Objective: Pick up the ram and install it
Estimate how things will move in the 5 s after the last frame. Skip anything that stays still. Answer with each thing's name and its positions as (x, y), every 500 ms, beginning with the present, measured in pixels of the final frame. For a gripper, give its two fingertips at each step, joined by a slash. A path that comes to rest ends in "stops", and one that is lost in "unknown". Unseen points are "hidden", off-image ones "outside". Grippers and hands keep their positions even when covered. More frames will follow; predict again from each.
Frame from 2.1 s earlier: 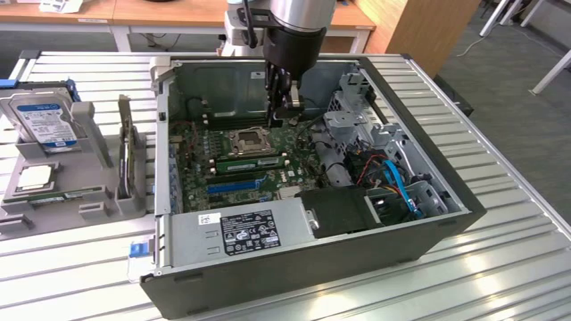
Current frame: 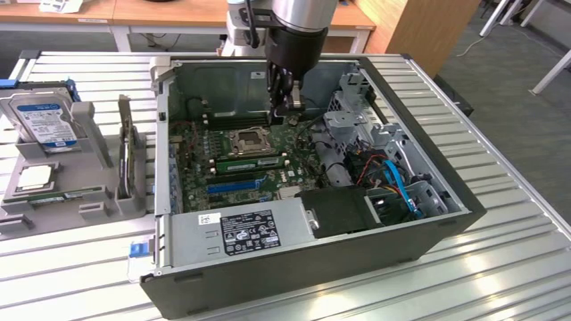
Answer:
gripper: (274, 123)/(274, 123) (278, 123)/(278, 123) (283, 122)/(283, 122) (286, 122)/(286, 122) (286, 122)/(286, 123) (285, 126)/(285, 126) (284, 130)/(284, 130) (284, 132)/(284, 132) (283, 134)/(283, 134) stops

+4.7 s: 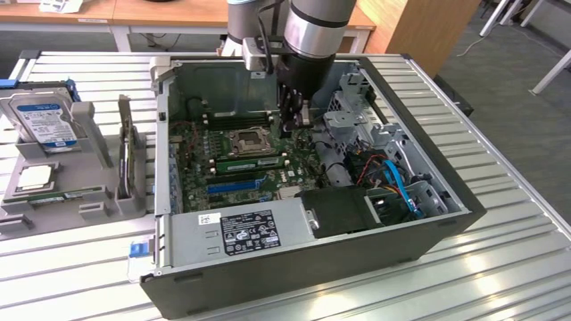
gripper: (283, 137)/(283, 137) (282, 138)/(282, 138) (282, 140)/(282, 140) (281, 143)/(281, 143) (281, 145)/(281, 145) (281, 147)/(281, 147) (280, 148)/(280, 148) stops

